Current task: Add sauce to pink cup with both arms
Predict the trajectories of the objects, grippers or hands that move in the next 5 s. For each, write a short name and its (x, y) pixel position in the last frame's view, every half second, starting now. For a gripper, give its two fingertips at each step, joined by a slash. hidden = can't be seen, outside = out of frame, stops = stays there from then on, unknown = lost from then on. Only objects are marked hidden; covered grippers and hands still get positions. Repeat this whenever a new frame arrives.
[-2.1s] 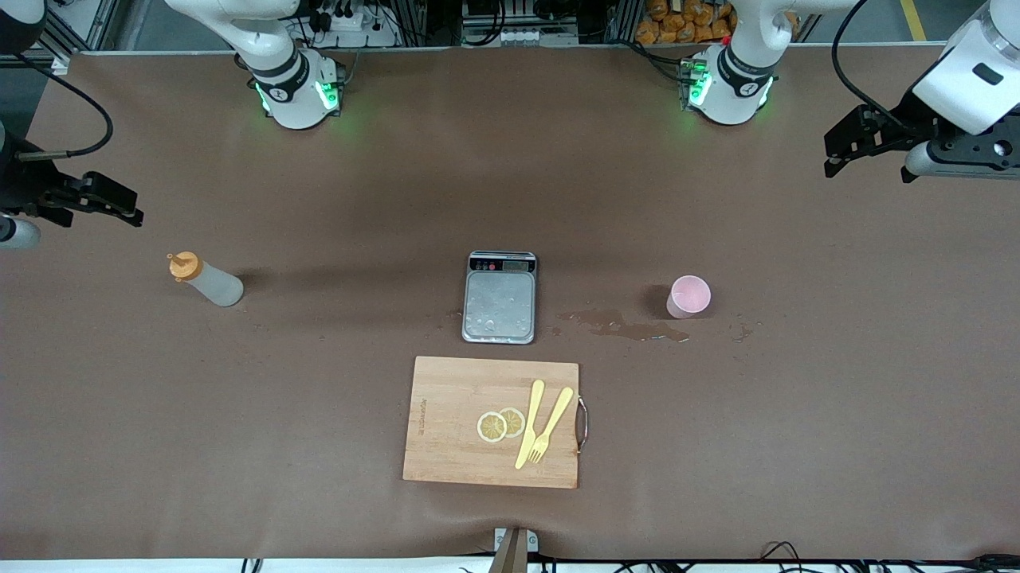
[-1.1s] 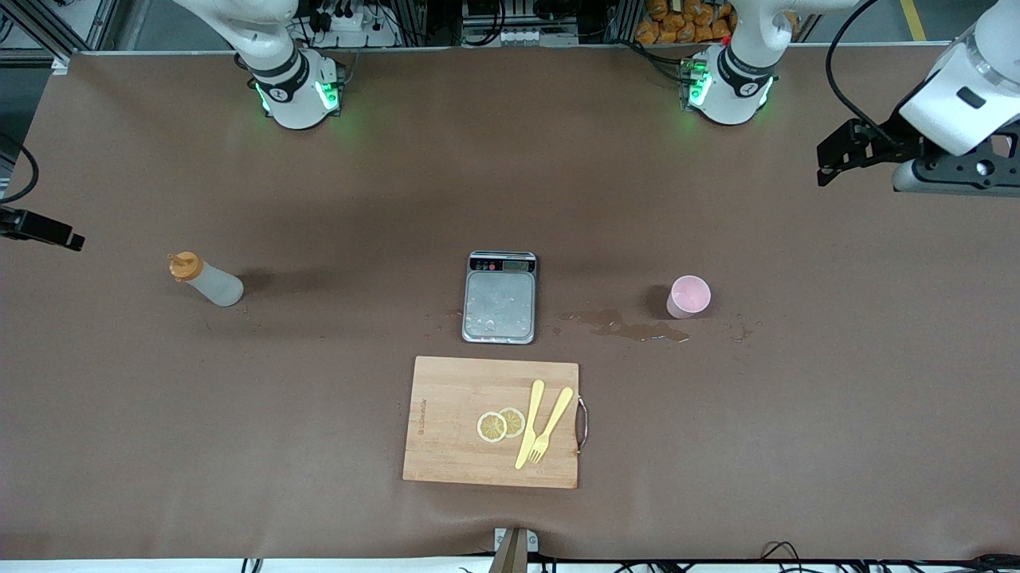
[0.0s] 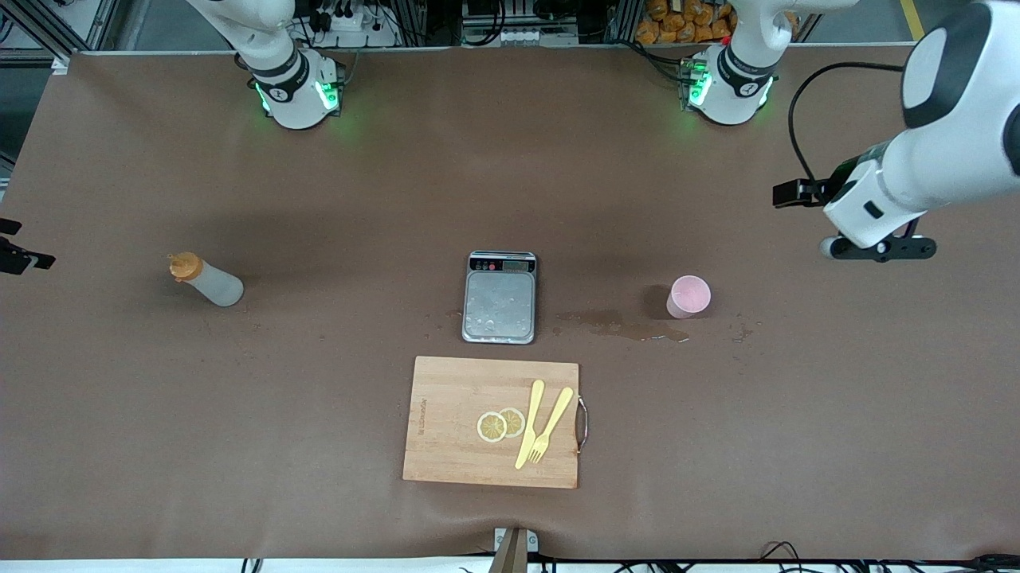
sauce bottle with orange cap: (209, 280) (209, 280) (209, 280) (209, 280) (209, 280) (209, 280) (209, 280) (209, 284) (213, 289) (218, 298) (222, 303)
pink cup: (688, 296) (688, 296) (688, 296) (688, 296) (688, 296) (688, 296) (686, 296) (682, 299) (670, 298) (595, 287) (551, 290)
robot's left gripper: (779, 202)/(836, 202) (748, 235)/(798, 234) (729, 265)/(774, 262) (713, 287)/(755, 285) (696, 294)/(737, 293) (690, 296)/(731, 295) (692, 297)/(709, 297) (695, 298)/(696, 298) (688, 298)/(689, 298) (609, 280)/(610, 279) (539, 267)/(540, 266)
robot's right gripper: (19, 230)/(51, 262) (49, 236)/(64, 273) (102, 249)/(103, 290) (141, 263)/(134, 304) (169, 272)/(162, 312) (195, 269)/(192, 309) (206, 269)/(205, 309) (218, 272)/(218, 301) (222, 278)/(223, 301) (227, 288)/(229, 308) (234, 297)/(237, 318)

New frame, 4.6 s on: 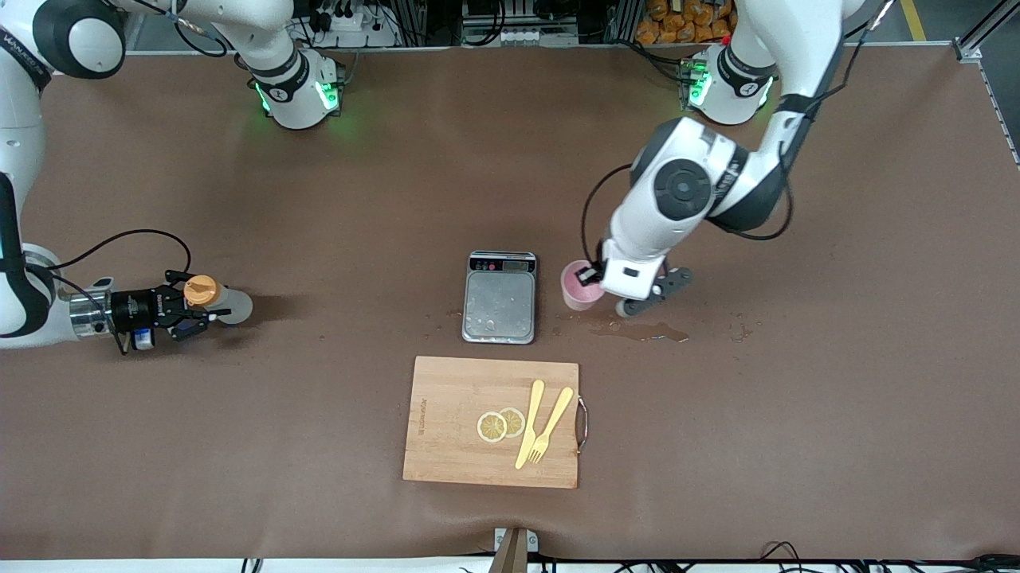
sauce bottle with orange cap: (218, 299) (222, 304) (226, 308) (240, 310) (263, 310) (286, 310) (321, 308) (360, 303) (404, 295) (411, 298) (405, 304)
pink cup: (582, 285) (546, 291) (509, 296) (493, 301) stops
robot's left gripper: (595, 277)/(596, 276) (532, 267)/(533, 266) (511, 284)/(512, 283) (503, 293)/(504, 292) (496, 308)/(515, 292) (491, 310)/(524, 283) (532, 294)/(571, 269) (588, 272)/(635, 258) (693, 260)/(747, 262) (735, 237)/(793, 243) (774, 203)/(837, 210)
robot's right gripper: (228, 289)/(230, 309) (235, 297)/(238, 318) (236, 300)/(239, 322) (240, 299)/(243, 321) (252, 299)/(256, 322) (290, 299)/(293, 322) (320, 297)/(321, 319) (365, 286)/(363, 307) (398, 278)/(394, 297) (390, 282)/(386, 302) (389, 290)/(384, 309)

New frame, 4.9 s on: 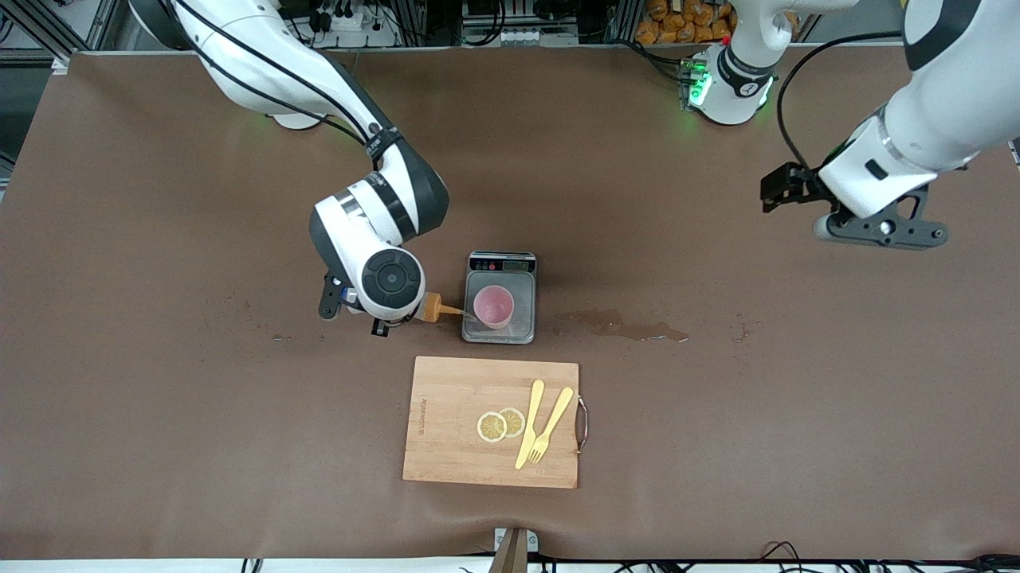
sauce bottle with orange cap: (405, 304) (406, 304) (408, 304) (367, 316) (301, 317) (238, 310) (204, 305) stops
robot's left gripper: (767, 207)/(829, 214) (800, 191)/(866, 204) (816, 195)/(883, 205) (824, 195)/(892, 203) (819, 190)/(887, 200) (813, 196)/(880, 205) (815, 195)/(883, 204) (821, 195)/(890, 199) stops
robot's right gripper: (389, 290)/(384, 308) (394, 288)/(390, 306) (391, 291)/(387, 309) (355, 303)/(353, 322) (297, 301)/(298, 322) (223, 296)/(226, 316) (213, 295)/(217, 313) (210, 295)/(212, 312) (216, 293)/(217, 309) (216, 286)/(218, 314) (204, 285)/(207, 325)

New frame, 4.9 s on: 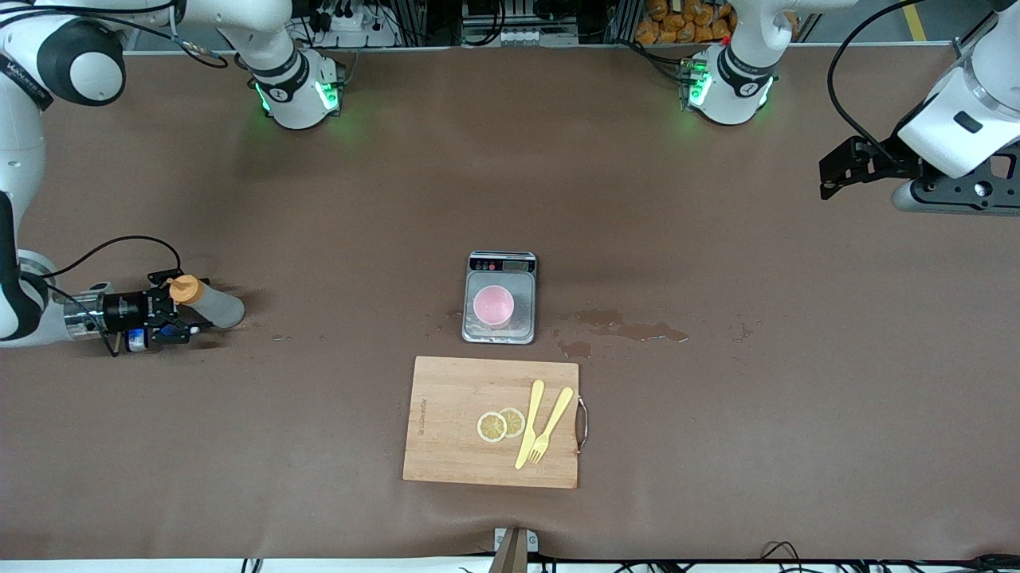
robot's right gripper: (209, 283)/(212, 322) (181, 283)/(185, 324) (122, 260)/(132, 303) (90, 230)/(106, 273) (150, 215)/(186, 253) (150, 196)/(196, 228) (132, 192)/(183, 212) (110, 190)/(163, 200) (78, 197)/(135, 203) (69, 205)/(135, 204) (68, 207)/(134, 205)

